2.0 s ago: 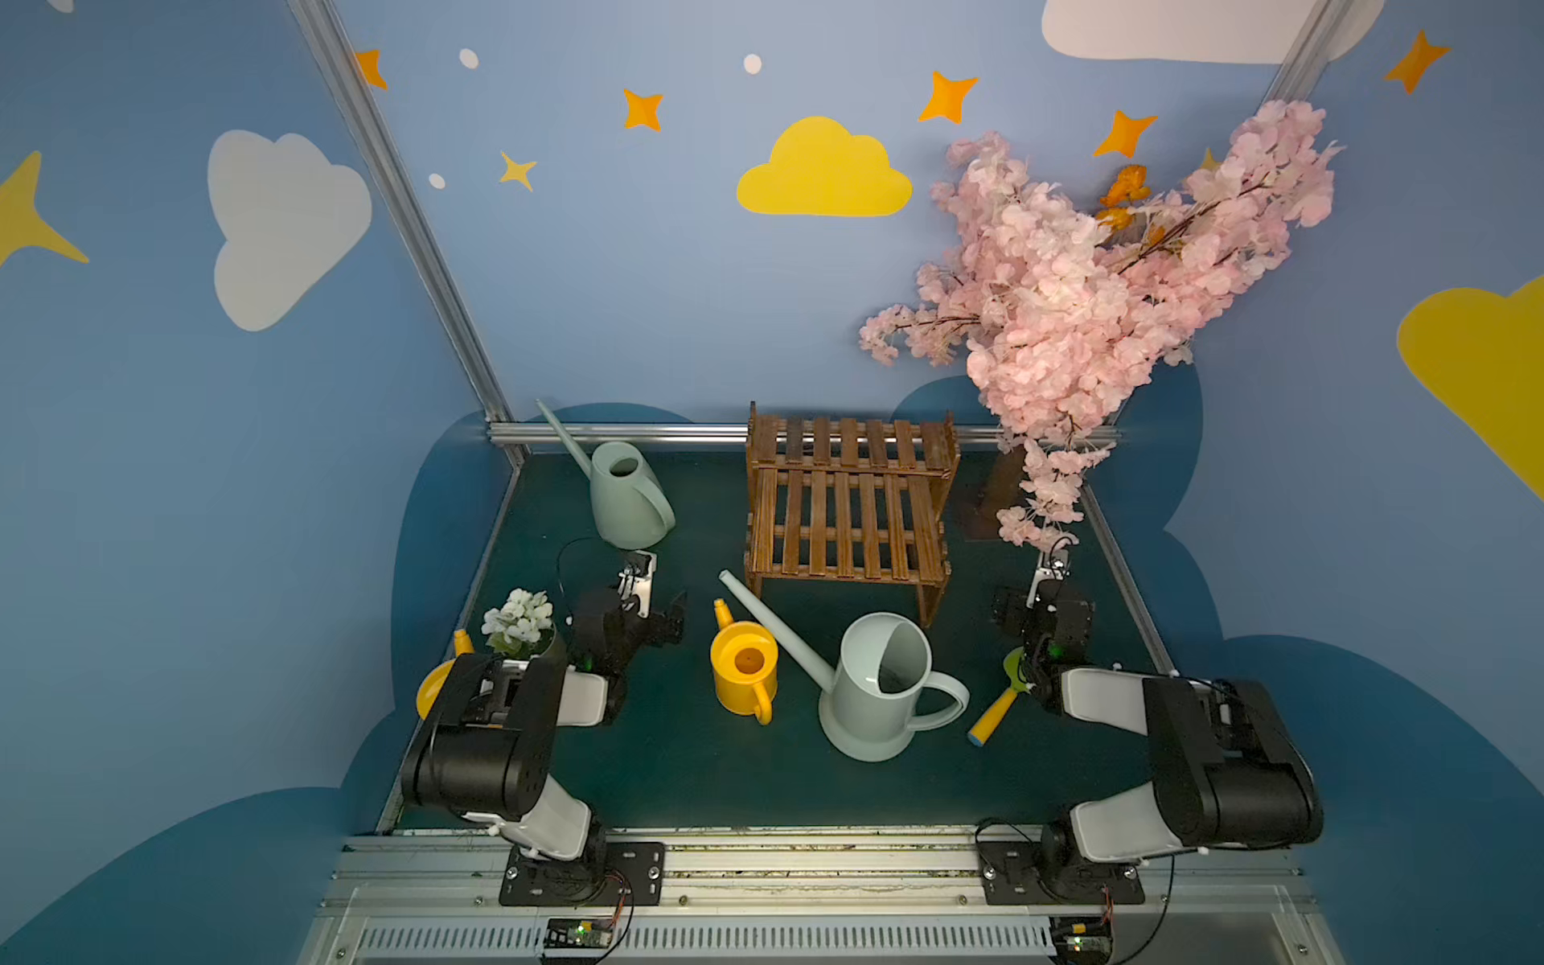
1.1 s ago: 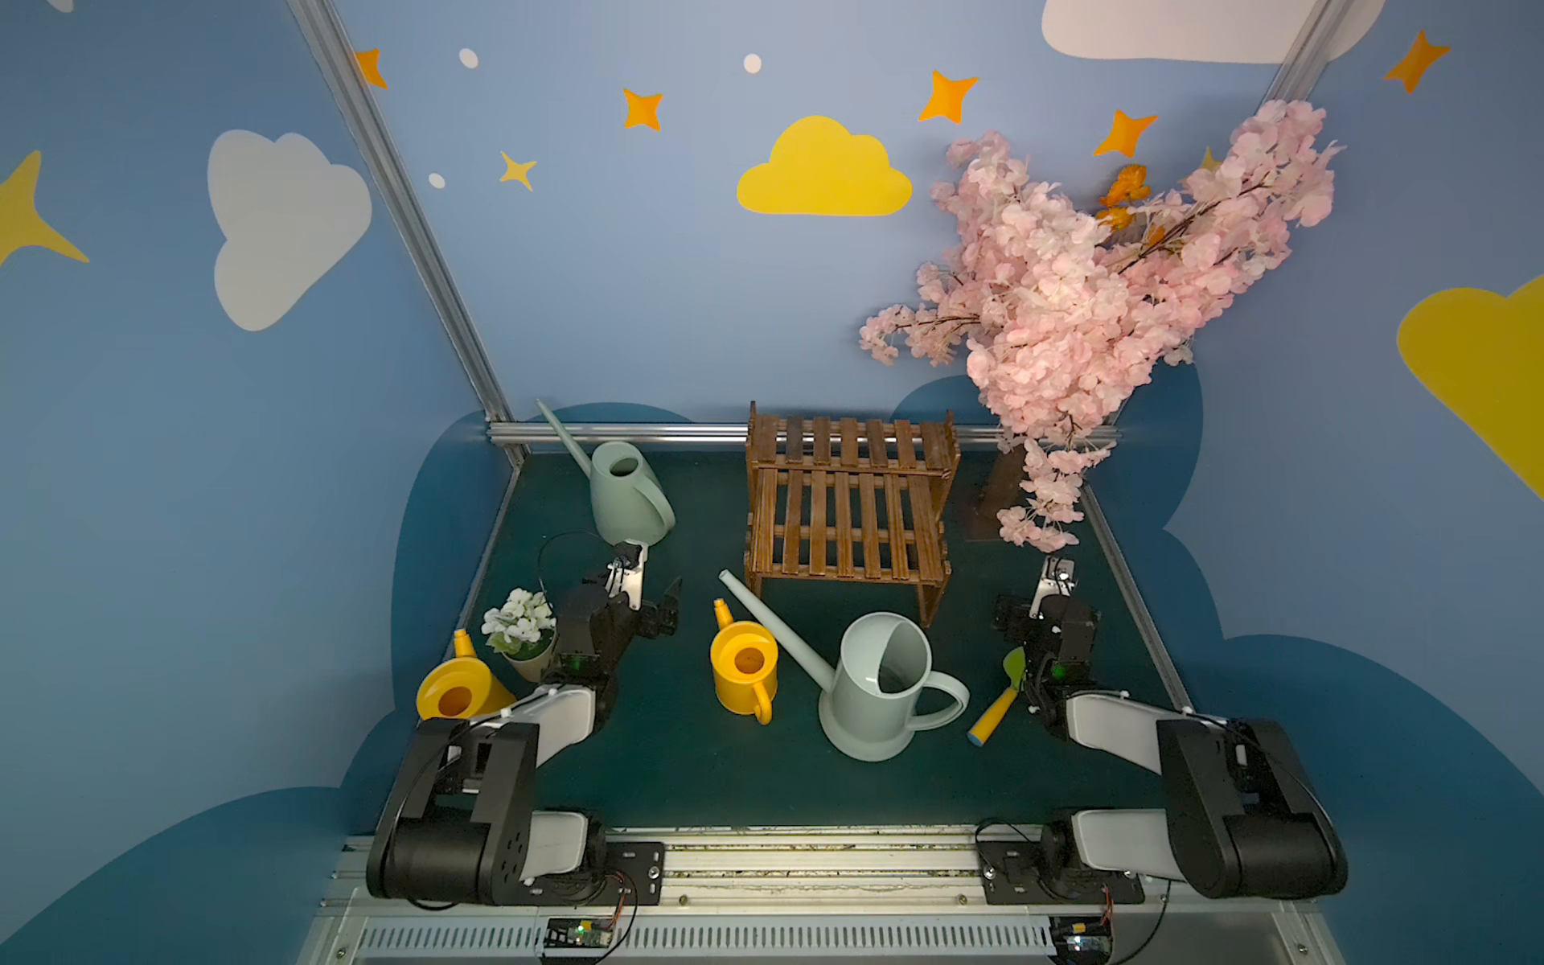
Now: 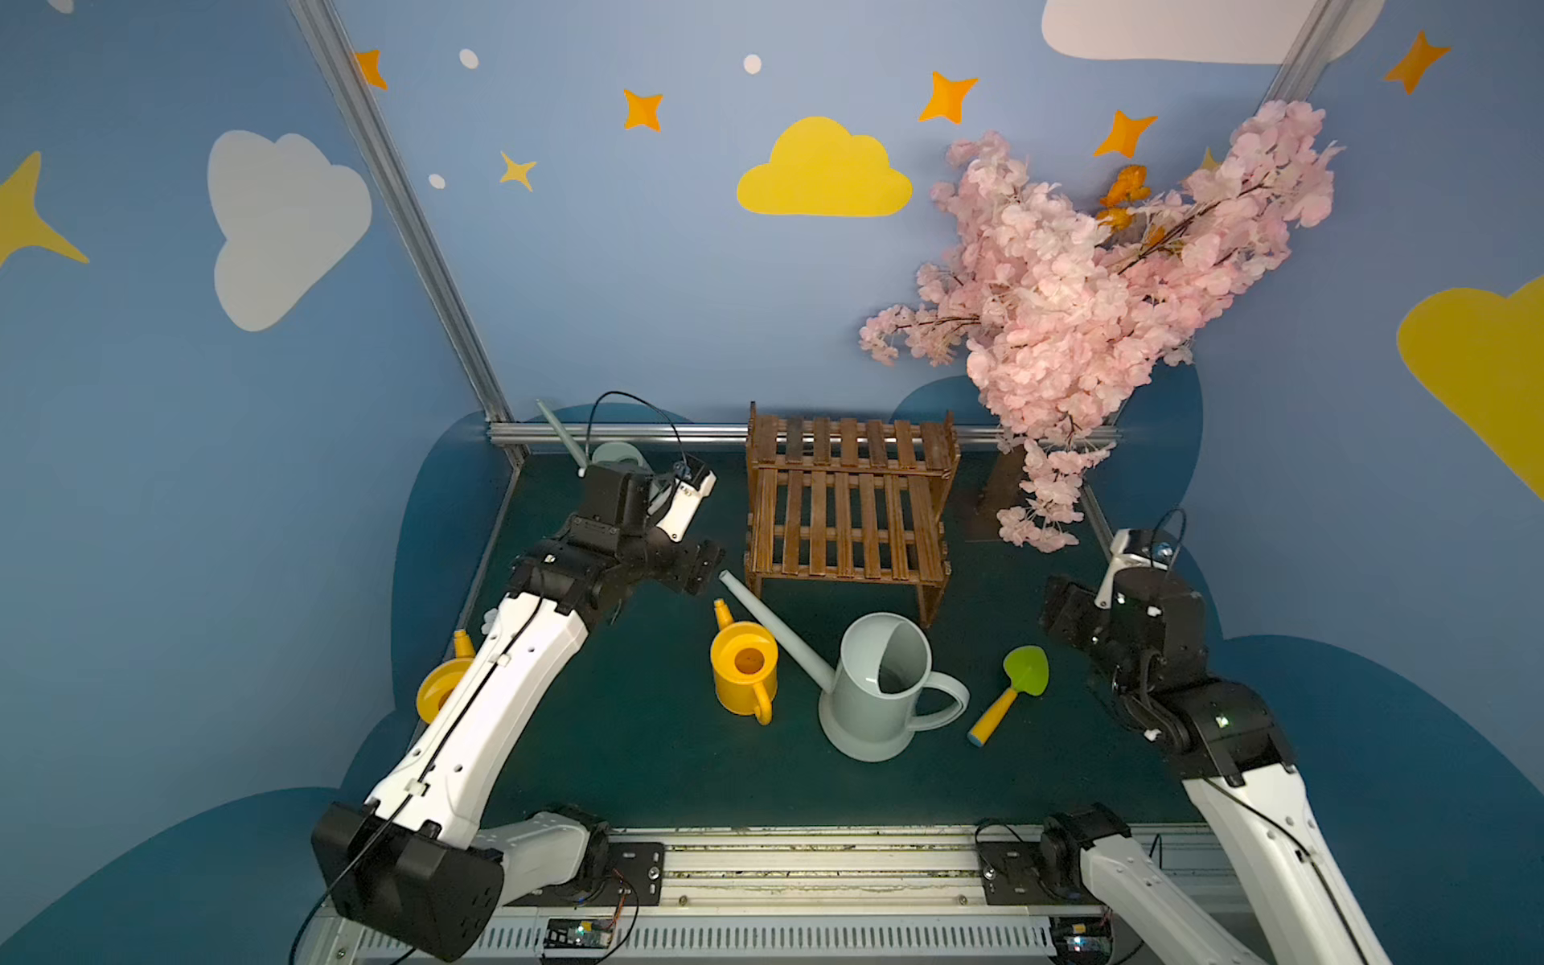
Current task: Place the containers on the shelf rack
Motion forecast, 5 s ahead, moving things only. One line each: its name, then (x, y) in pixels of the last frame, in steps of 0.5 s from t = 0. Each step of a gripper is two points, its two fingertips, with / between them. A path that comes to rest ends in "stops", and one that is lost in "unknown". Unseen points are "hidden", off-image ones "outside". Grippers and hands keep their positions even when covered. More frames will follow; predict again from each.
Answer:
wooden shelf rack: (847, 504) (847, 504) (847, 504) (847, 504) (847, 504) (847, 504) (847, 504) (827, 497) (811, 491) stops
left gripper: (678, 528)/(729, 552) (741, 509)/(767, 536) (750, 502)/(760, 540) (753, 499)/(760, 540) (750, 519)/(753, 552) (750, 536)/(753, 548) (750, 536)/(753, 545) (733, 526)/(736, 536) (720, 522)/(722, 532) stops
right gripper: (1045, 581)/(1107, 572) (943, 586)/(975, 552) (930, 575)/(948, 534) (924, 572)/(936, 531) (924, 565)/(931, 536) (924, 555)/(926, 543) (922, 555)/(924, 545) (905, 548)/(907, 538) (888, 542)/(890, 532) stops

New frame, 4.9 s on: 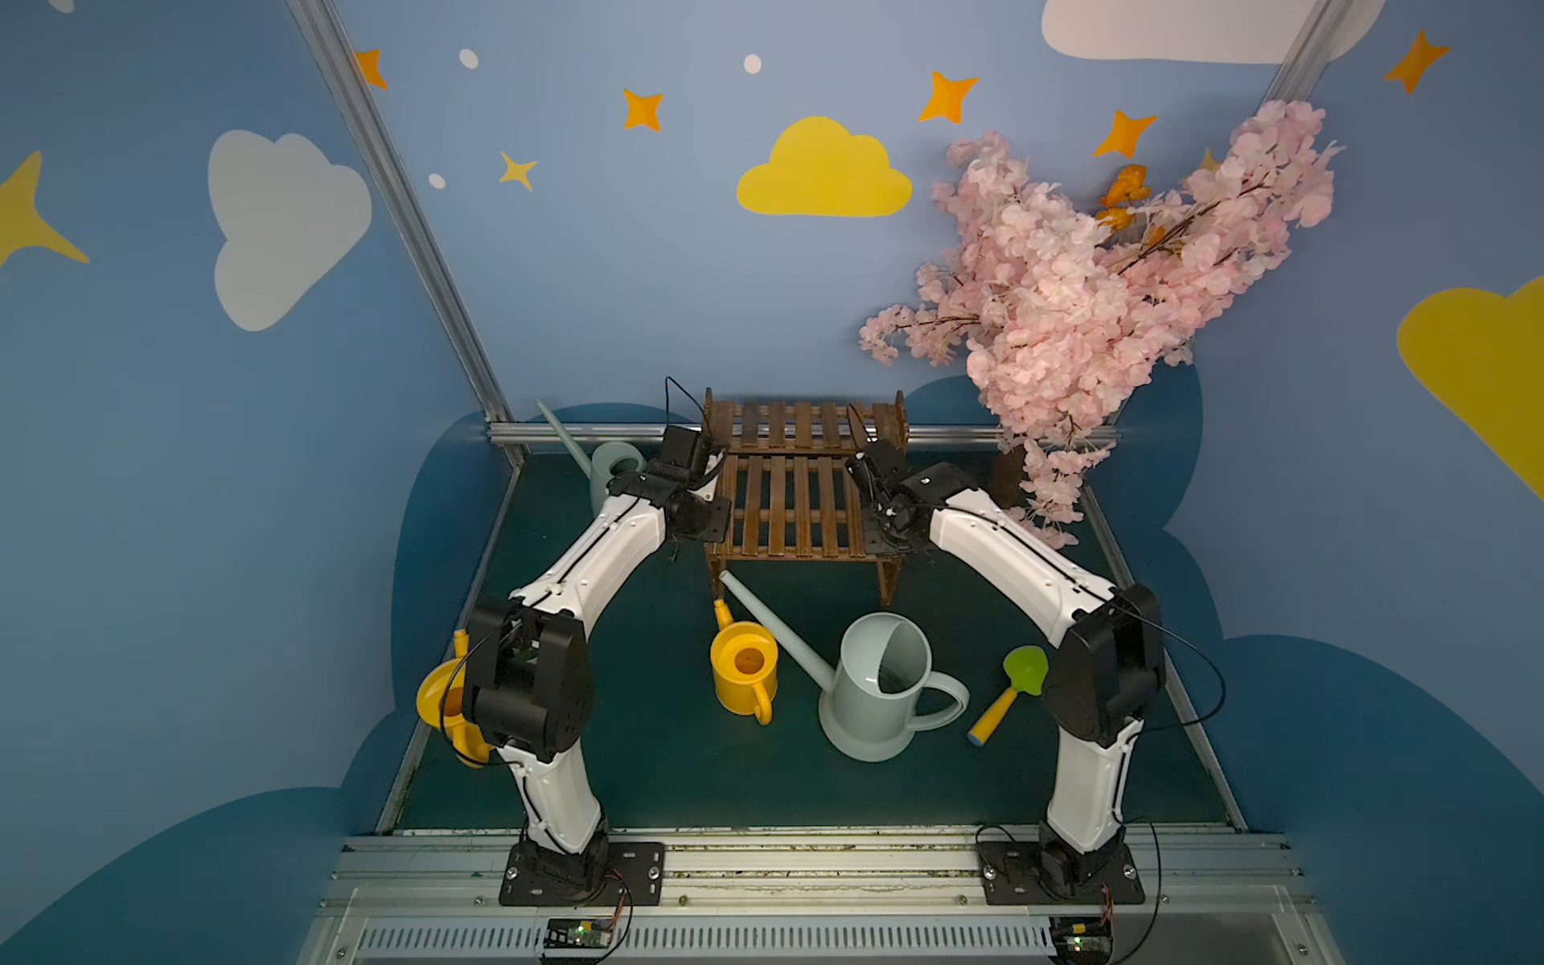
large grey-blue watering can: (871, 680) (871, 680) (871, 680) (871, 680) (871, 680) (871, 680) (871, 680) (871, 680) (872, 679) (879, 662) (902, 599)
left gripper: (714, 519)/(717, 528) (714, 509)/(719, 536) (704, 499)/(719, 533) (697, 509)/(718, 539) (723, 528)/(735, 563) (744, 543)/(749, 581) (748, 545)/(753, 581) (750, 545)/(752, 579) (747, 542)/(749, 578) (739, 536)/(744, 572) (723, 521)/(730, 555)
right gripper: (881, 538)/(883, 528) (878, 548)/(885, 519) (895, 555)/(905, 514) (927, 598)/(936, 550) (948, 668)/(963, 624) (959, 724)/(979, 683) (931, 722)/(958, 683) (925, 715)/(950, 687) (939, 709)/(951, 695) (947, 702)/(957, 690) (978, 664)/(987, 652)

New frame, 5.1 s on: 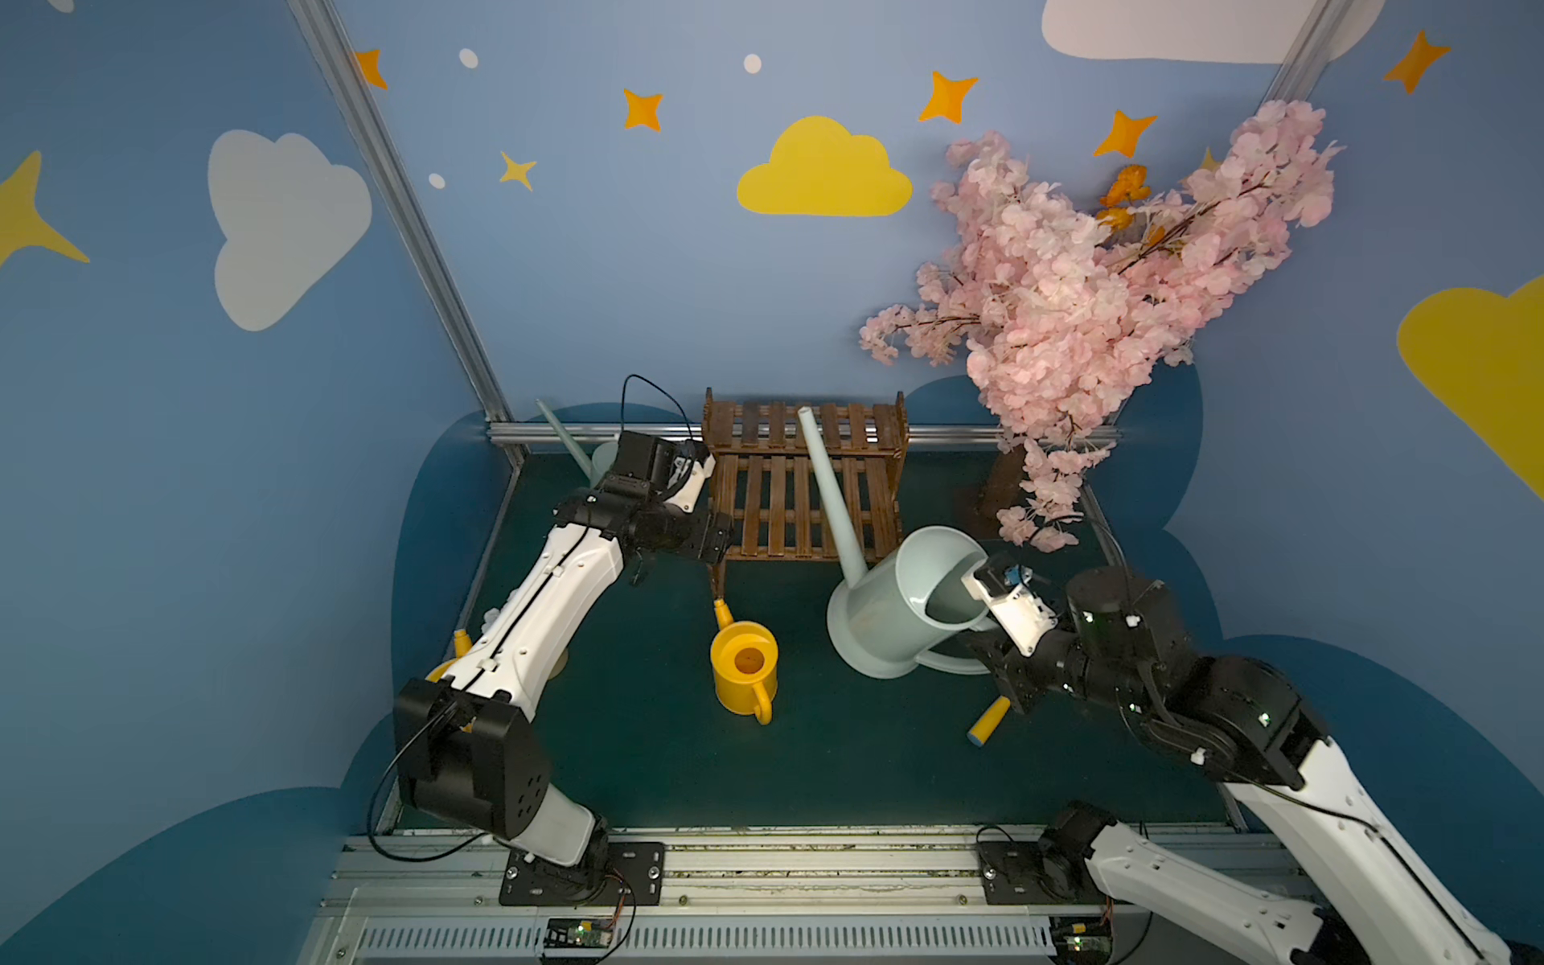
wooden shelf rack: (803, 487) (803, 487) (803, 487) (805, 489) (817, 496) (830, 504) stops
large grey-blue watering can: (905, 591) (878, 490) (847, 425) (878, 373) (896, 355) (898, 372) stops
left gripper: (721, 519)/(729, 552) (714, 516)/(721, 548) (714, 528)/(721, 543) (716, 532)/(721, 543) (725, 539)/(730, 549) (733, 548)/(738, 557) (734, 543)/(739, 558) (735, 533)/(742, 561) (726, 524)/(733, 557) (762, 463)/(767, 500) (825, 417)/(830, 449)
right gripper: (982, 659)/(992, 647) (922, 555)/(931, 545) (866, 499)/(878, 492) (880, 443)/(892, 439) (890, 418)/(902, 416) (896, 424)/(908, 422) stops

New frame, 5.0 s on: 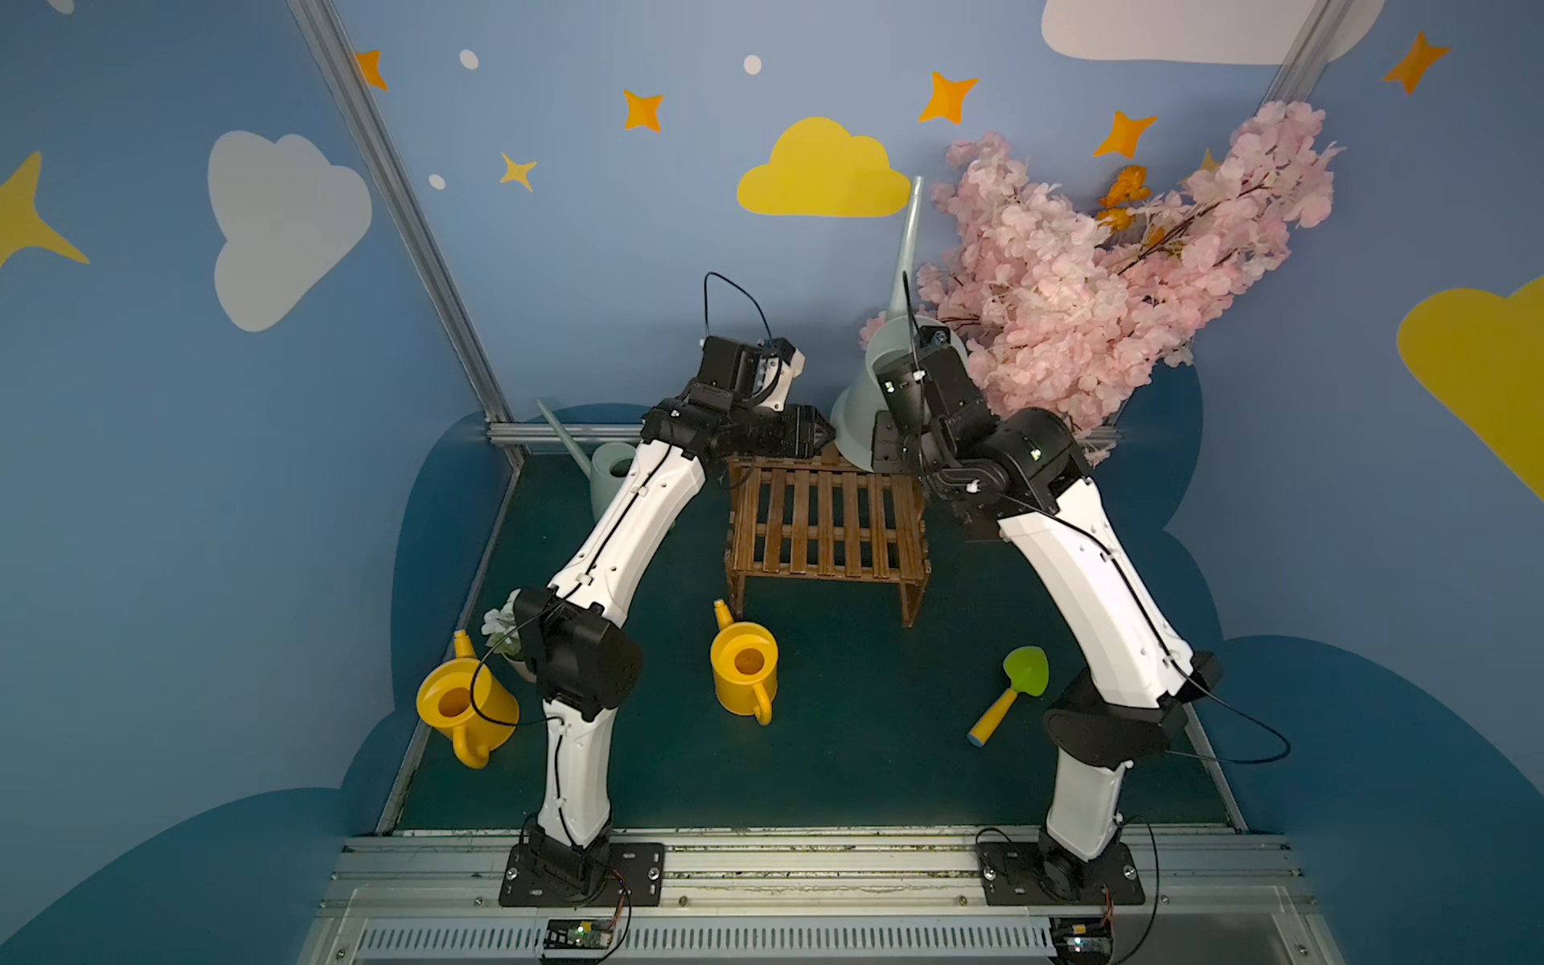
left gripper: (825, 417)/(830, 449) (838, 424)/(840, 454) (835, 427)/(837, 456) (837, 425)/(839, 454) (836, 426)/(839, 455) (828, 430)/(830, 460) (810, 436)/(811, 471) (739, 466)/(746, 500) (659, 490)/(688, 502) (673, 482)/(704, 499) (661, 495)/(690, 509)
right gripper: (898, 429)/(910, 427) (899, 420)/(911, 417) (898, 406)/(910, 404) (887, 405)/(916, 400) (884, 420)/(940, 411) (906, 456)/(962, 444) (926, 497)/(973, 480) (913, 540)/(941, 510) (919, 565)/(931, 526) stops

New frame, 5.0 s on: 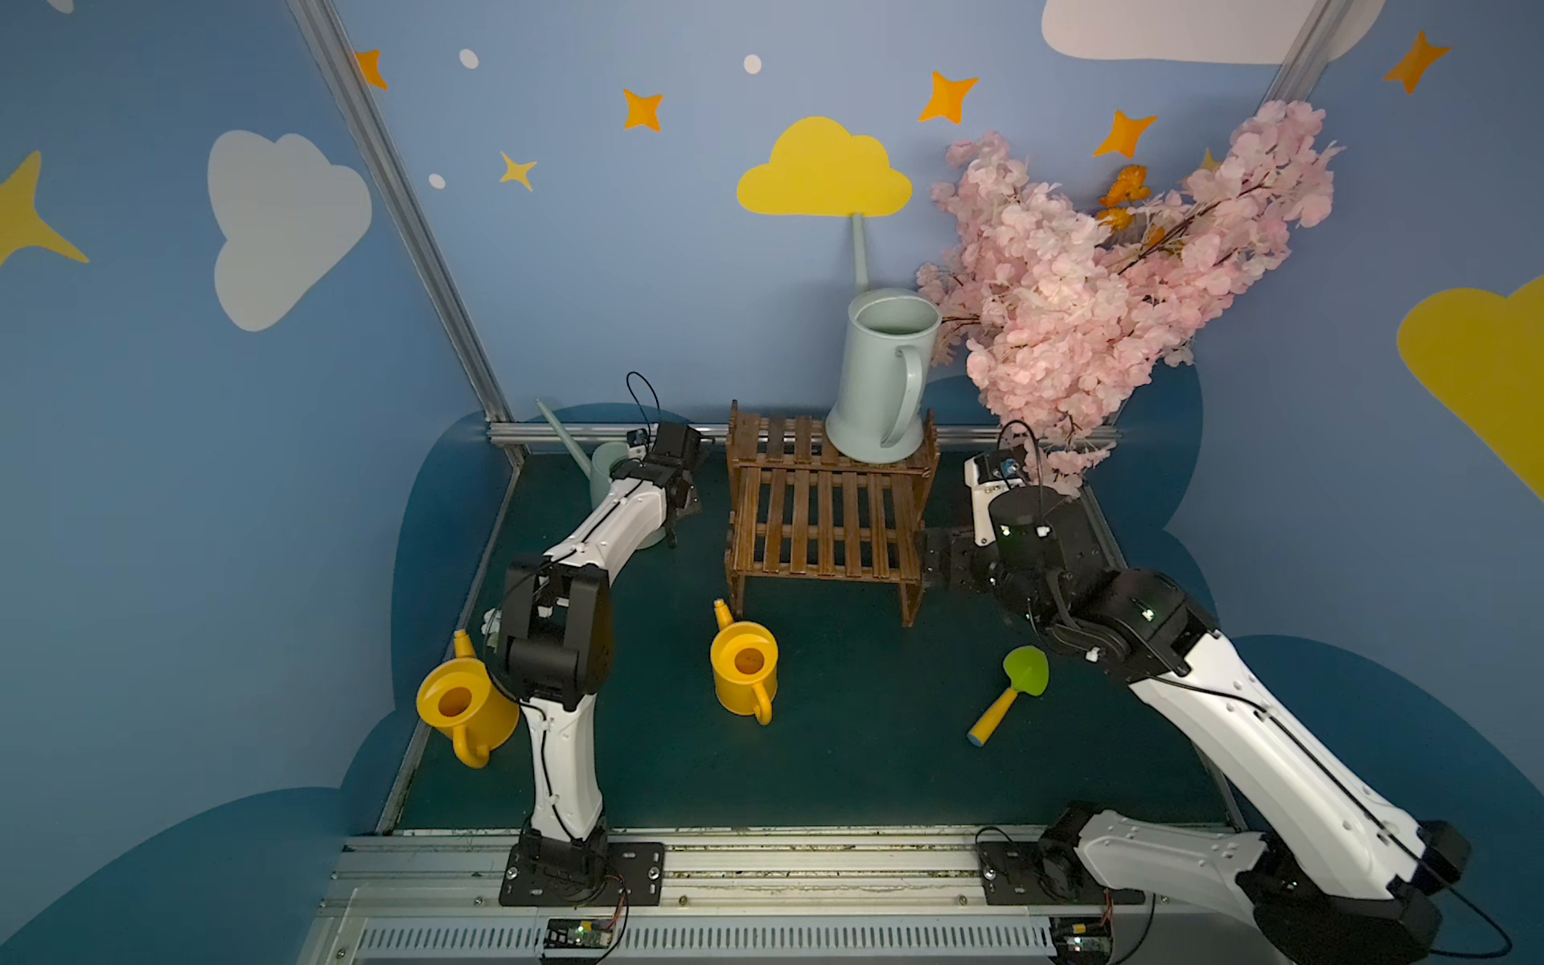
tapered pale green watering can: (622, 490) (621, 488) (618, 485) (621, 484) (624, 485) (625, 484) (631, 472) (630, 433) (699, 384) (774, 368) (781, 380)
left gripper: (661, 495)/(690, 509) (640, 495)/(675, 507) (619, 497)/(660, 506) (613, 496)/(655, 501) (614, 496)/(645, 498) (615, 495)/(628, 495) (613, 486)/(626, 486) (605, 449)/(617, 449) (668, 408)/(680, 410) (747, 394)/(759, 396) (762, 404)/(774, 407)

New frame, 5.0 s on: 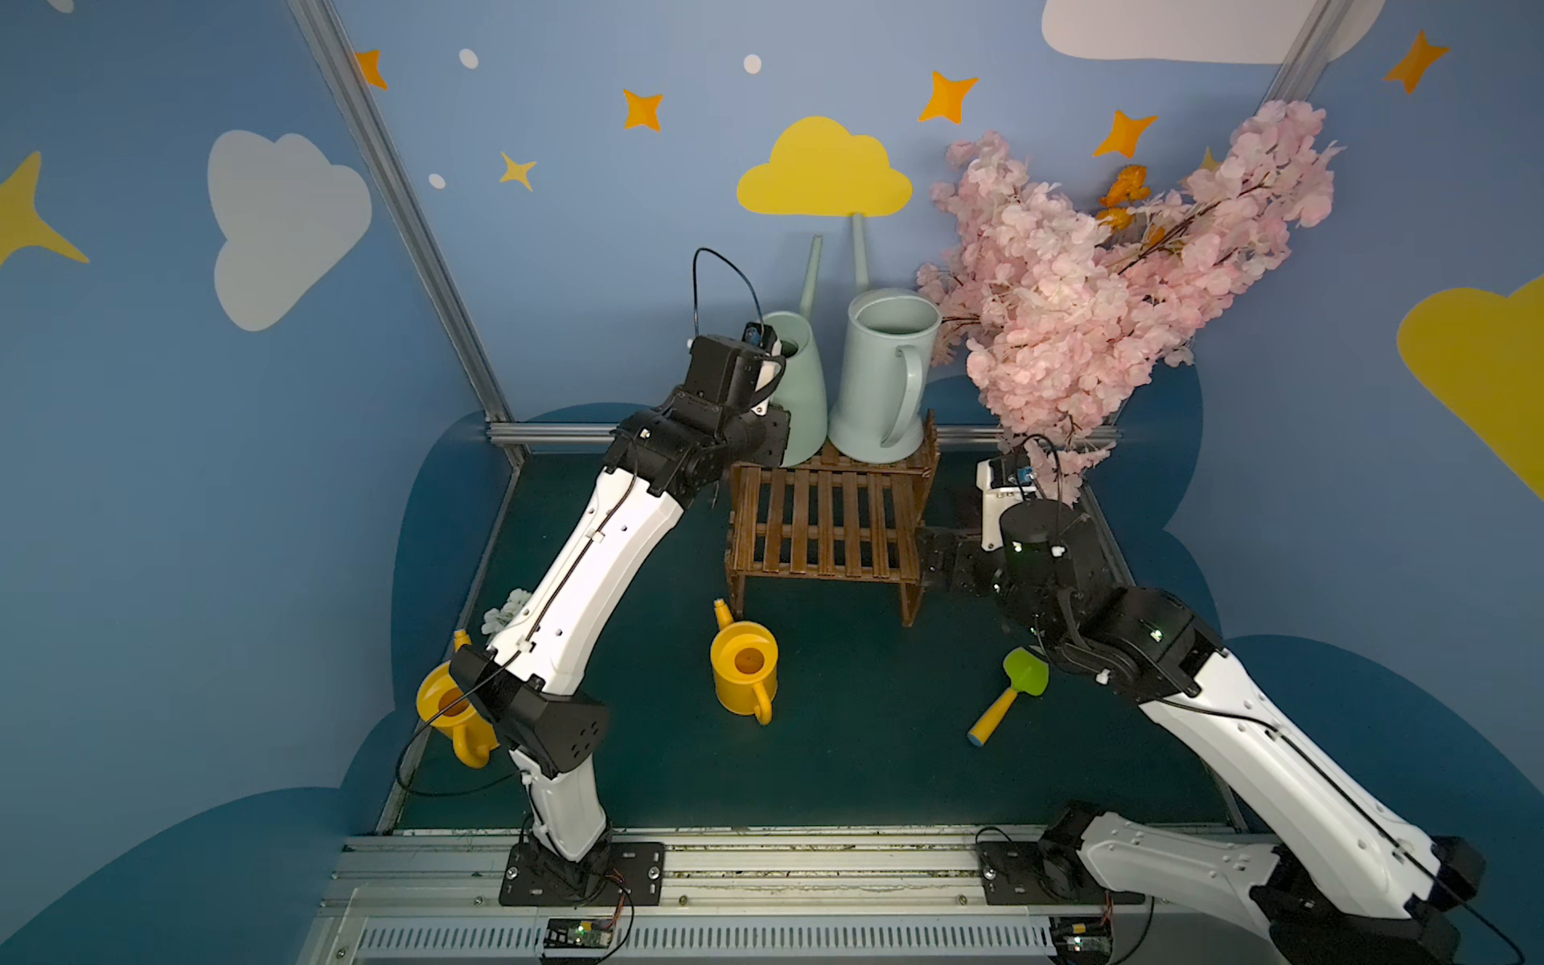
left gripper: (762, 405)/(774, 408) (762, 405)/(774, 408) (762, 405)/(777, 408) (757, 399)/(789, 406) (744, 406)/(791, 417) (721, 429)/(770, 444) (659, 499)/(700, 519) (626, 559)/(666, 576) (630, 577)/(669, 594) stops
right gripper: (917, 569)/(929, 531) (926, 579)/(938, 540) (929, 581)/(941, 543) (931, 581)/(943, 543) (933, 581)/(945, 543) (923, 583)/(938, 544) (883, 589)/(910, 550) (755, 700)/(809, 662) (737, 735)/(804, 710) (744, 730)/(807, 711) (745, 726)/(803, 709)

